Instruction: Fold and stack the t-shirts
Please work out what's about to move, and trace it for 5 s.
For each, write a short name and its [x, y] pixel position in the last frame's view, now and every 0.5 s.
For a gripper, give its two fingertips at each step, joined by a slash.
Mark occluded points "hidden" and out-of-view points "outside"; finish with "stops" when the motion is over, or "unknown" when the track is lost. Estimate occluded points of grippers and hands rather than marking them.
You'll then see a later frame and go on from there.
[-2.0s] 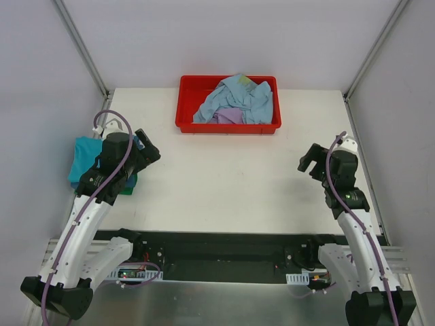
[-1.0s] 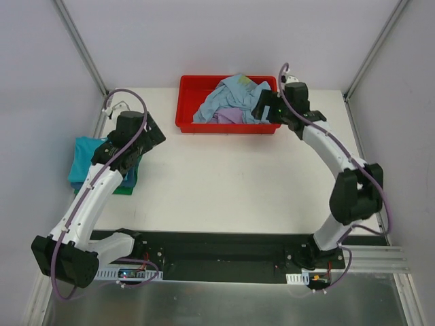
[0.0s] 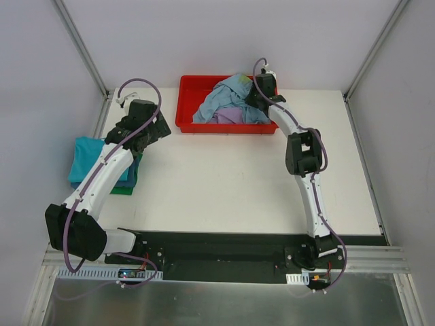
light blue t-shirt: [235, 101] [235, 97] [243, 123] [251, 148] [259, 174] [259, 175] [259, 175] [258, 175] [245, 178] stops
robot's left gripper: [140, 140]/[164, 129] [142, 139]/[166, 128] [148, 150]/[170, 138] [149, 169]/[169, 156] [159, 184]/[179, 171] [181, 194]/[200, 189] [191, 189]/[206, 186] [196, 182]/[196, 182] [175, 181]/[175, 181] [172, 184]/[173, 184] [171, 184]/[172, 184]
robot's right gripper: [246, 100]/[248, 100] [256, 80]/[256, 80] [241, 49]/[241, 49] [224, 76]/[225, 76] [289, 162]/[312, 169] [299, 164]/[324, 171] [297, 167]/[321, 174] [284, 170]/[307, 175] [239, 178]/[261, 175] [245, 168]/[268, 166] [266, 161]/[286, 166]

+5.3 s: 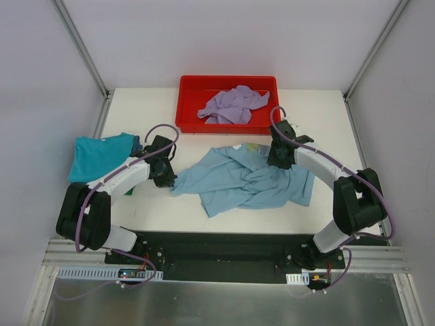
light blue t-shirt: [247, 179] [243, 171] [241, 155] [243, 170] [244, 185] [245, 194] stops
robot's left gripper: [171, 184]/[171, 184] [165, 180]/[166, 180] [139, 120]/[139, 120] [75, 109]/[76, 109] [140, 124]/[141, 124] [161, 161]/[161, 161] stops
robot's right gripper: [272, 164]/[279, 166] [296, 154]/[296, 155] [346, 111]/[346, 111] [390, 110]/[391, 110] [337, 115]/[337, 115] [295, 142]/[317, 150] [276, 200]/[294, 212] [278, 204]/[291, 212] [283, 205]/[290, 209] [284, 205]/[287, 207] [285, 204]/[287, 205]

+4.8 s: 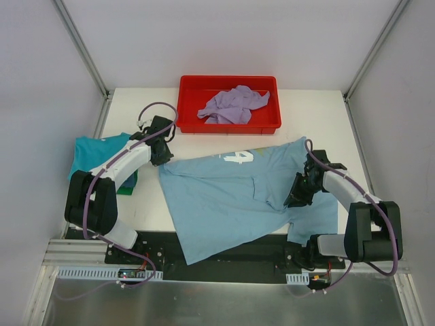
light blue t-shirt: [245, 194] [245, 194] [245, 192] [245, 158] [265, 139] [251, 162] [233, 185] [232, 187] [231, 191] [230, 194] [230, 196]
robot's left gripper: [163, 161]/[163, 161] [163, 160]/[163, 160] [161, 144]/[162, 144] [136, 106]/[137, 106] [96, 94]/[97, 93] [149, 87]/[150, 86] [170, 134]/[170, 133] [169, 132]/[169, 132] [164, 138]/[164, 138] [160, 141]/[161, 141] [149, 152]/[164, 150]
robot's right gripper: [285, 204]/[288, 205] [285, 200]/[285, 200] [303, 143]/[303, 143] [364, 79]/[364, 79] outside [375, 53]/[375, 53] [311, 120]/[311, 120] [308, 128]/[308, 128] [315, 149]/[315, 149] [313, 171]/[313, 171] [300, 199]/[314, 209]

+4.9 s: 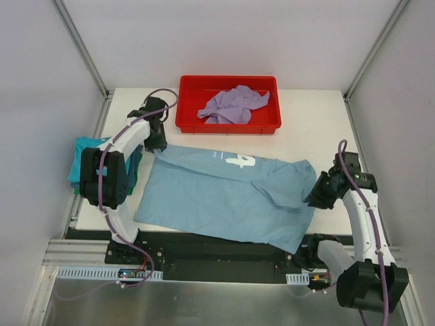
light blue t-shirt: [230, 196] [230, 196] [231, 196] [238, 182] stops
robot's left gripper: [153, 151]/[160, 150] [154, 141]/[177, 136] [165, 155]/[186, 150] [165, 152]/[186, 146] [155, 154]/[177, 148] [164, 174]/[187, 170] [160, 179]/[183, 175] stops
robot's right gripper: [305, 200]/[309, 203] [294, 168]/[312, 181] [284, 153]/[302, 164] [290, 135]/[306, 144] [286, 147]/[307, 151] [256, 179]/[276, 182] [265, 165]/[286, 168] [270, 162]/[291, 160] [271, 173]/[284, 169] [276, 173]/[281, 172] [278, 173]/[278, 173]

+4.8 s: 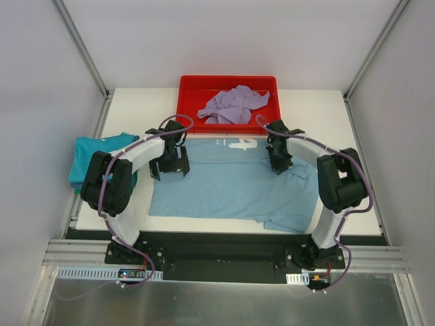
light blue t-shirt: [238, 181] [238, 181] [238, 182] [238, 182] [238, 182] [238, 177] [238, 173] [239, 168] stops
robot's left gripper: [161, 178]/[183, 175] [161, 178]/[183, 175] [161, 179]/[184, 174] [155, 186]/[178, 178] [151, 204]/[173, 195] [156, 188]/[177, 179] [142, 186]/[165, 174] [144, 205]/[158, 192] [153, 199]/[158, 193] [157, 193]/[158, 192] [157, 193]/[158, 193]
robot's right gripper: [278, 173]/[278, 173] [273, 176]/[273, 176] [257, 181]/[273, 185] [265, 186]/[288, 187] [267, 204]/[290, 206] [268, 180]/[289, 183] [288, 167]/[312, 172] [289, 186]/[311, 195] [283, 189]/[304, 197] [268, 203]/[288, 206] [263, 208]/[276, 207]

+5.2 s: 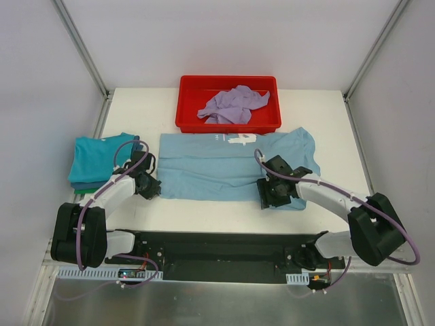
light blue t-shirt: [239, 168] [239, 169] [239, 170] [239, 174] [237, 176] [235, 177] [235, 175] [238, 168] [238, 167] stops
robot's left gripper: [157, 193]/[158, 193] [157, 193]/[158, 193] [157, 193]/[157, 193] [153, 196]/[153, 195] [149, 196]/[149, 195] [144, 201]/[145, 200] [145, 191]/[145, 190] [147, 179]/[148, 179] [151, 167]/[152, 166] [150, 166]/[151, 165] [143, 164]/[163, 150]
robot's right gripper: [262, 208]/[274, 205] [265, 207]/[275, 204] [274, 212]/[275, 212] [283, 229]/[284, 229] [298, 231]/[299, 231] [308, 221]/[308, 221] [310, 207]/[310, 207] [310, 175]/[310, 175] [306, 160]/[306, 160] [295, 146]/[296, 145] [283, 142]/[306, 137]

